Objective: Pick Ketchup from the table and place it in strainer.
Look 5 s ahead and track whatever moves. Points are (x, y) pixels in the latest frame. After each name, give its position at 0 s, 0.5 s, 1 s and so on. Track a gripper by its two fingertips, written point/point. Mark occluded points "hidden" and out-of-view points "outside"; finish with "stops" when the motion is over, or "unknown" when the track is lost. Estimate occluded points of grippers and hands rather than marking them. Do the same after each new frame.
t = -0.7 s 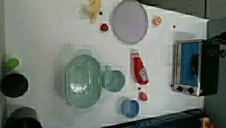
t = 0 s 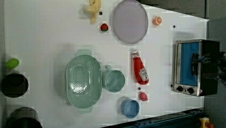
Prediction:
red ketchup bottle: (140, 69) (140, 69) (140, 69) (140, 69) (140, 68) (141, 68) (157, 68) (144, 71) (127, 74) (105, 79) (87, 85)
black robot gripper: (197, 60)/(204, 75) (172, 66)/(182, 73) (150, 71)/(163, 71) (140, 74)/(151, 74) (135, 73)/(145, 73) (135, 73)/(144, 73) (152, 74)/(161, 74) (137, 78)/(147, 78) (120, 82)/(131, 82) (98, 86)/(110, 87) (81, 91)/(93, 91)

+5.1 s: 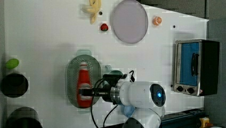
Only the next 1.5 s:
black robot gripper: (79, 92)/(90, 92) (92, 75)/(105, 79) (136, 53)/(148, 63) (197, 44)/(204, 60)

